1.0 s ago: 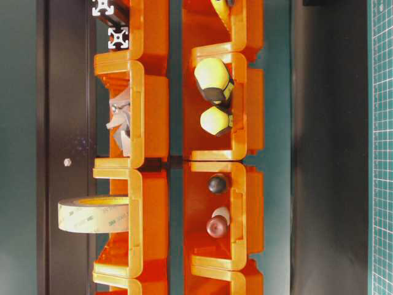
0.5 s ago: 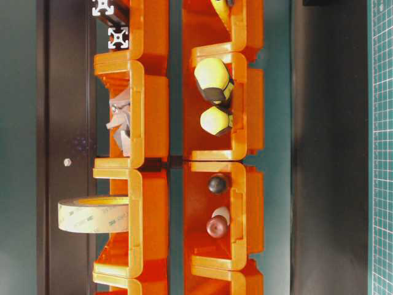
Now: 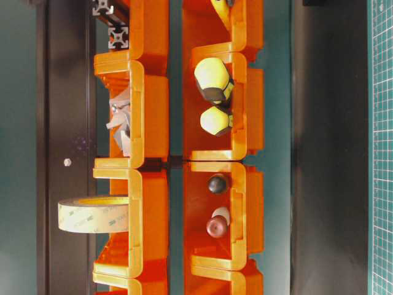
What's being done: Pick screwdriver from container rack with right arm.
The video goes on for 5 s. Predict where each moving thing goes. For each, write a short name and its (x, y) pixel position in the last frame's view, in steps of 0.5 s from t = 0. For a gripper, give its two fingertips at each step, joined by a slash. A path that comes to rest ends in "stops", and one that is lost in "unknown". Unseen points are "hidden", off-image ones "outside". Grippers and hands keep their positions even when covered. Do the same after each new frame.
large yellow and black screwdriver: (214, 82) (214, 82) (214, 82) (214, 82) (214, 82) (214, 82) (215, 81) (204, 78) (165, 66) (175, 45) (243, 61)
black robot gripper: outside (117, 50)/(122, 43) (112, 36)/(121, 27) (139, 47)/(191, 28) (158, 73)/(233, 53) (187, 96)/(252, 81) (201, 98)/(252, 84) (200, 97)/(230, 85) (174, 86)/(194, 77) (178, 68)/(203, 56) (231, 87)/(271, 70)

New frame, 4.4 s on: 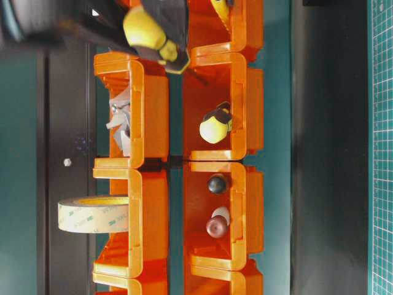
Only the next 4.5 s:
large yellow and black screwdriver: (157, 41) (225, 57) (294, 73) (354, 108) (385, 142) (389, 139) hidden hidden hidden hidden
black robot gripper: (165, 63)/(186, 53) (218, 82)/(254, 67) (271, 101)/(321, 81) (330, 138)/(375, 116) (377, 173)/(392, 156) (392, 164)/(392, 143) (392, 140)/(392, 110) (388, 134)/(392, 106) (300, 113)/(356, 95) (195, 62)/(240, 47)

